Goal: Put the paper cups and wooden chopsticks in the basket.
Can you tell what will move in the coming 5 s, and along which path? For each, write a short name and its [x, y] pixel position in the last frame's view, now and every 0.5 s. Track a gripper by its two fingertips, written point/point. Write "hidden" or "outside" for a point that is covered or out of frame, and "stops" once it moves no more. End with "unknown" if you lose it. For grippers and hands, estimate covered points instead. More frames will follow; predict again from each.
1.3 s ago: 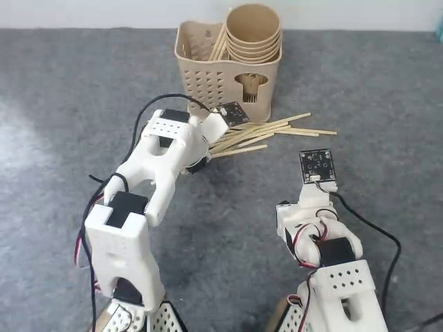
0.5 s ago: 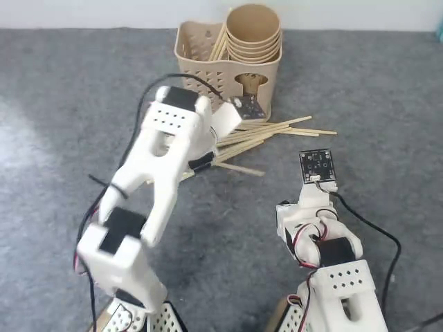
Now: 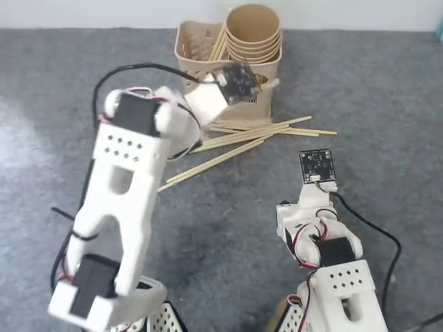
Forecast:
wooden chopstick: [210, 108] [207, 78] [203, 49] [199, 19] [199, 28] [215, 36] [221, 41] [219, 43] stops
left gripper: [187, 115]/[191, 118] [191, 78]/[195, 80] [194, 41]/[199, 42] [198, 3]/[204, 3] [198, 6]/[205, 6] [191, 9]/[226, 14] [165, 4]/[219, 9] [128, 14]/[196, 21] [76, 82]/[146, 90] [15, 146]/[80, 147] [0, 178]/[41, 168]
right gripper: [284, 203]/[292, 202] [284, 203]/[292, 202] [284, 203]/[292, 202] [284, 203]/[292, 202] [285, 203]/[293, 202] [285, 203]/[293, 202] [285, 203]/[293, 202] [277, 203]/[288, 197] [242, 188]/[255, 172] [211, 172]/[224, 148] [203, 164]/[212, 141]

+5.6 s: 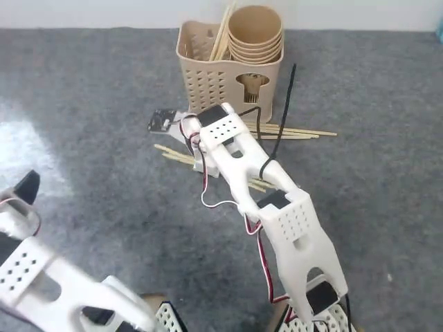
wooden chopstick: [210, 166] [202, 123] [201, 86] hidden [220, 46] stops
wooden chopstick: [220, 169] [211, 128] [220, 100] [225, 133] [193, 179] [187, 189] stops
wooden chopstick: [223, 171] [221, 131] [220, 98] hidden [259, 214] [259, 214] [259, 214] [259, 214] [259, 214] [259, 214] [262, 210]
wooden chopstick: [214, 172] [220, 130] [226, 125] [232, 173] [226, 187] stops
left gripper: [0, 183]/[36, 171] [0, 183]/[36, 171] [1, 182]/[55, 179] [6, 182]/[68, 185] [13, 177]/[74, 183] [71, 176]/[131, 192] [137, 179]/[191, 203] [160, 182]/[201, 201] [168, 183]/[193, 197] [178, 184]/[195, 194] [183, 185]/[192, 191]
right gripper: [204, 169]/[207, 162] [204, 129]/[208, 123] [203, 57]/[209, 52] [205, 3]/[213, 0] [212, 3]/[221, 1] [219, 14]/[232, 10] [239, 70]/[255, 63] [254, 165]/[270, 156] [252, 209]/[267, 197] [249, 215]/[262, 204] [250, 211]/[259, 204]

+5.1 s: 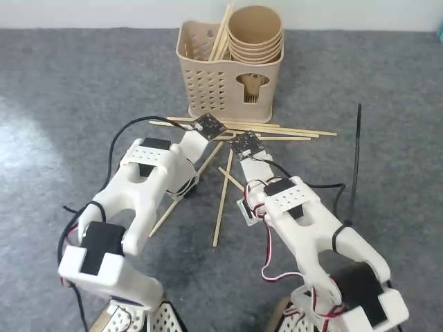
wooden chopstick: [187, 189] [186, 194] [174, 160] [166, 123] [172, 75] [177, 27] [193, 34] [206, 62] [206, 68] stops
wooden chopstick: [263, 209] [257, 219] [256, 182] [258, 147] [267, 119] [276, 92] [282, 86] [282, 86] [286, 71] [275, 30] [249, 3]
left gripper: [184, 185]/[192, 191] [183, 192]/[188, 197] [171, 158]/[176, 163] [162, 120]/[167, 124] [169, 66]/[174, 68] [175, 11]/[182, 11] [183, 3]/[207, 5] [184, 8]/[237, 13] [116, 37]/[185, 43] [86, 93]/[116, 90] [87, 166]/[112, 164]
right gripper: [251, 210]/[259, 203] [250, 210]/[255, 207] [251, 175]/[257, 173] [254, 142]/[261, 141] [262, 118]/[271, 117] [270, 93]/[280, 93] [277, 87]/[286, 88] [276, 87]/[285, 88] [280, 70]/[289, 71] [270, 26]/[280, 27] [239, 0]/[248, 0]

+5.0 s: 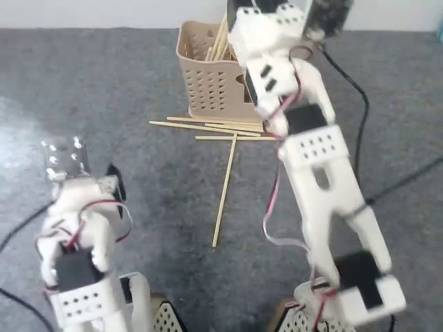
wooden chopstick: [249, 3] [218, 7] [220, 36] [221, 40] [222, 44] stops
wooden chopstick: [225, 190] [225, 190] [225, 190] [225, 190] [225, 190] [225, 190] [225, 190] [224, 190] [224, 191] [238, 185] [297, 151]
left gripper: [87, 166]/[112, 164] [93, 175]/[119, 173] [94, 176]/[120, 174] [94, 176]/[120, 174] [94, 176]/[120, 174] [101, 177]/[126, 175] [105, 178]/[129, 176] [106, 179]/[130, 177] [106, 179]/[130, 177] [116, 178]/[139, 179] [161, 165]/[180, 174]
right gripper: [239, 0]/[248, 0] [220, 0]/[228, 0] [215, 0]/[232, 0] [219, 42]/[238, 41] [223, 85]/[244, 82] [221, 142]/[242, 140] [218, 172]/[237, 172] [218, 180]/[233, 180] [219, 181]/[230, 181] [236, 172]/[242, 172] [296, 144]/[302, 146]

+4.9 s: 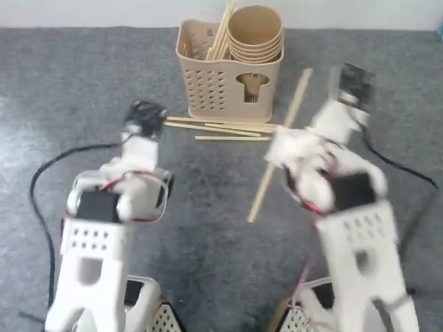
wooden chopstick: [253, 138] [253, 138] [253, 138] [253, 138] [265, 149] [278, 160] [293, 168] [296, 88] hidden hidden [217, 41]
wooden chopstick: [280, 145] [369, 174] [371, 184] [367, 189] stops
left gripper: [149, 169]/[170, 177] [208, 149]/[220, 164] [234, 137]/[239, 151] [241, 134]/[244, 147] [253, 146]/[256, 156] [266, 157]/[268, 165] [277, 165]/[278, 172] [267, 95]/[269, 100] [199, 3]/[205, 6] [201, 13]/[207, 15] [197, 14]/[227, 24]
right gripper: [278, 139]/[284, 140] [366, 166]/[373, 171] [369, 177]/[376, 182] [365, 182]/[372, 187] [365, 180]/[372, 185] stops

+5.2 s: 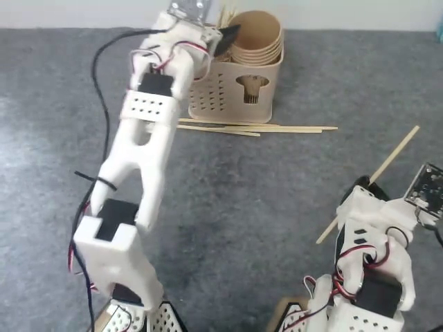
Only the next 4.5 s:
wooden chopstick: [368, 185] [370, 139] [357, 88] [280, 17] [223, 8] [221, 22] [220, 36] [219, 41] stops
left gripper: [194, 12]/[239, 26] [109, 48]/[168, 55] [48, 88]/[114, 89] [78, 149]/[132, 140] [82, 152]/[134, 140] [86, 153]/[138, 142] [91, 154]/[142, 144] [97, 155]/[148, 148] [104, 154]/[156, 153] [107, 154]/[160, 157]
right gripper: [365, 177]/[372, 182] [367, 133]/[374, 138] [353, 82]/[361, 88] [282, 4]/[290, 7] [223, 0]/[231, 0] [232, 24]/[244, 20] [241, 47]/[258, 40] [257, 81]/[272, 70] [278, 123]/[286, 106] [294, 156]/[298, 134]

